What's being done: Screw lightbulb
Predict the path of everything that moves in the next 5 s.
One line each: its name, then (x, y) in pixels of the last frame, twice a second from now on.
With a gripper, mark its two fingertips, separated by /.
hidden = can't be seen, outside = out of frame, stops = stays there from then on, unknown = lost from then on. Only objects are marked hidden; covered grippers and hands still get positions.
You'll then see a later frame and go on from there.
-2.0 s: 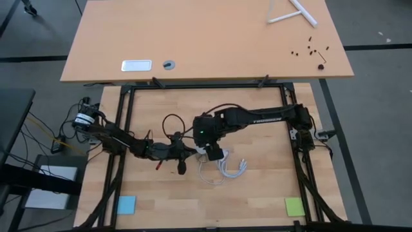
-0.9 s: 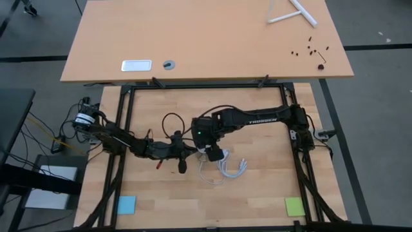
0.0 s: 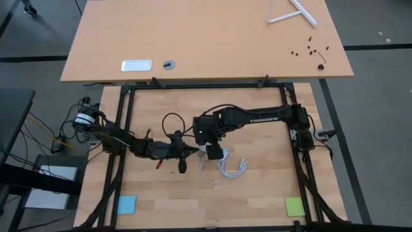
robot's right gripper: (207, 149)/(205, 138) (207, 149)/(205, 138) (210, 151)/(207, 138) (211, 151)/(208, 137) (213, 151)/(209, 138) (214, 149)/(210, 134) (215, 151)/(210, 135) (218, 154)/(211, 139) (222, 147)/(215, 132) (224, 133)/(222, 129) (216, 129)/(216, 128)

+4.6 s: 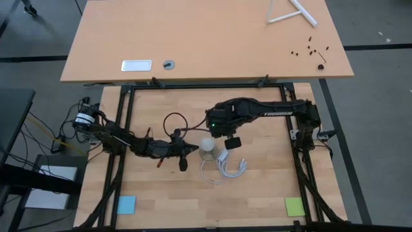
white light bulb: (208, 145) (209, 145) (209, 145) (210, 145) (211, 145) (212, 144) (212, 143) (212, 142) (214, 140) (216, 139) hidden
round metal lamp socket base: (209, 152) (209, 152) (210, 152) (211, 152) (212, 151) (213, 150) (213, 150) (215, 149) (217, 147) (220, 144) (230, 142)
coiled white power cord with switch: (225, 168) (225, 168) (225, 168) (226, 168) (226, 168) (227, 167) (227, 167) (228, 167) (228, 166) (229, 165) (234, 165)
robot's left gripper: (199, 147)/(199, 147) (199, 142)/(199, 143) (202, 143)/(202, 143) (203, 143)/(203, 143) (204, 142)/(204, 142) (205, 142)/(205, 143) (205, 142)/(205, 142) (207, 145)/(207, 145) (211, 144)/(211, 144) (209, 144)/(210, 144) (214, 143)/(214, 143)
robot's right gripper: (223, 131)/(222, 129) (214, 132)/(214, 131) (212, 141)/(210, 135) (212, 147)/(209, 138) (211, 148)/(208, 136) (213, 149)/(210, 137) (212, 147)/(210, 136) (212, 145)/(210, 135) (212, 145)/(211, 135) (216, 143)/(215, 133) (217, 144)/(216, 134)

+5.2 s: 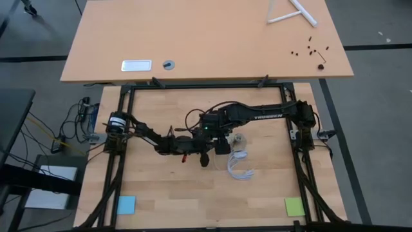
white light bulb: hidden hidden (222, 126) (230, 126) (234, 126) (234, 126) (229, 127) (218, 128) (207, 136) (204, 147) (202, 150)
robot's left gripper: (218, 143)/(218, 143) (207, 140)/(207, 140) (197, 139)/(197, 139) (197, 140)/(197, 140) (197, 143)/(197, 143) (197, 143)/(197, 144) (198, 139)/(198, 139) (201, 129)/(201, 130) (196, 128)/(198, 129) (198, 130)/(199, 131) (196, 131)/(196, 131)
robot's right gripper: (216, 143)/(215, 134) (219, 140)/(217, 131) (220, 147)/(220, 142) (222, 140)/(224, 130) (237, 121)/(235, 111) (240, 127)/(236, 117) (245, 126)/(246, 119) (229, 129)/(230, 128) (213, 128)/(214, 127) (209, 151)/(209, 141) (207, 158)/(205, 145)

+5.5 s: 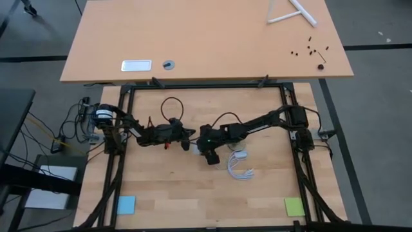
white light bulb: (202, 150) (207, 133) (218, 124) (216, 122) (223, 127) (227, 125) (236, 131) (239, 130) (230, 127) (215, 126) (207, 126)
round metal lamp socket base: (237, 141) (237, 141) (237, 141) (237, 141) (237, 141) (237, 141) (236, 141) (237, 140) (228, 138) (215, 136) (207, 136)
robot's left gripper: (196, 131)/(196, 131) (195, 126)/(195, 127) (199, 126)/(199, 126) (213, 125)/(212, 128) (214, 124)/(214, 129) (214, 126)/(213, 132) (212, 126)/(212, 130) (213, 126)/(212, 131) (206, 124)/(206, 129) (196, 121)/(196, 125) (196, 120)/(196, 125)
robot's right gripper: (201, 154)/(198, 144) (204, 136)/(203, 129) (220, 129)/(221, 123) (218, 127)/(219, 120) (219, 134)/(219, 126) (224, 131)/(224, 124) (235, 136)/(236, 130) (238, 135)/(239, 130) (230, 133)/(232, 127) (216, 131)/(217, 125) (206, 131)/(207, 125)

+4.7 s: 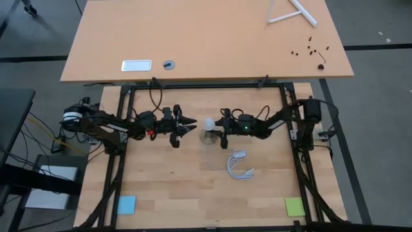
robot's right gripper: (208, 130)/(208, 124) (206, 131)/(207, 125) (206, 131)/(207, 124) (206, 132)/(208, 122) (206, 133)/(208, 122) (206, 132)/(209, 120) (205, 133)/(209, 120) (205, 132)/(210, 119) (203, 137)/(206, 124) (203, 136)/(207, 122) (204, 133)/(208, 120)

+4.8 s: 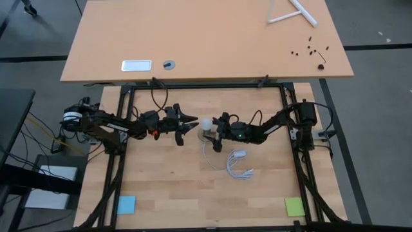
robot's right gripper: (203, 135)/(207, 121) (207, 133)/(211, 119) (214, 129)/(217, 113) (212, 120)/(213, 104) (205, 115)/(206, 100) (205, 124)/(204, 110) (205, 127)/(202, 113) (207, 128)/(204, 115) stops

